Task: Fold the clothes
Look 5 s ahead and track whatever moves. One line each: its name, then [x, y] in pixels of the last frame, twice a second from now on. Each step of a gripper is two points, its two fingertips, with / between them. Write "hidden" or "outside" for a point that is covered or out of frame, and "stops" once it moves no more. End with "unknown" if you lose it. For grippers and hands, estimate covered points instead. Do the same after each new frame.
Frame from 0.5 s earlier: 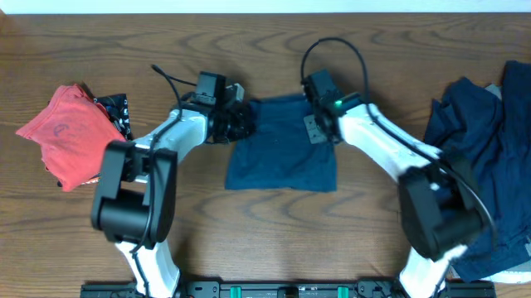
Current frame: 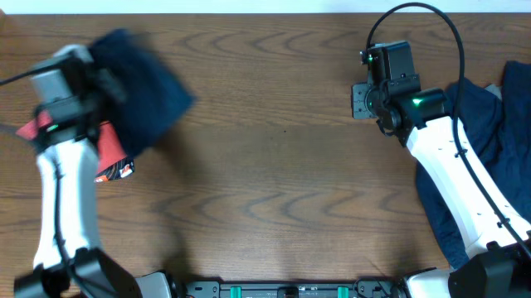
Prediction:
folded navy shorts: [133, 93] [111, 110] [89, 127] [80, 130] stops
robot's left gripper: [101, 83]/[102, 83] [35, 119]/[36, 119] [16, 144]/[43, 109] [95, 104]/[127, 82] [181, 165]/[219, 159] [151, 157]/[196, 152] [116, 180]/[167, 172] stops
robot's right gripper: [361, 95]/[374, 95] [362, 97]/[374, 96] [361, 99]/[375, 98] [335, 90]/[376, 90] [388, 122]/[429, 135] [407, 123]/[452, 136] [412, 157]/[460, 166] [402, 192]/[449, 203] [392, 174]/[440, 174] [380, 165]/[427, 160] [376, 170]/[423, 162]

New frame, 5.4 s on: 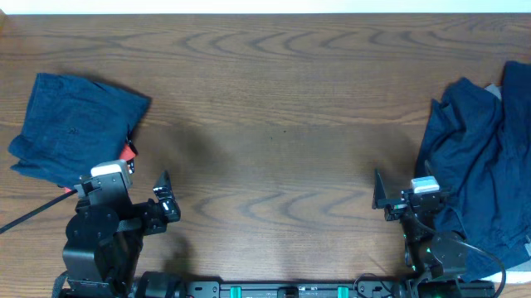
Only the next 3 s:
robot's left gripper: [116, 182]/[167, 174] [115, 182]/[166, 174] [121, 198]/[167, 187] [125, 176]/[167, 165] stops

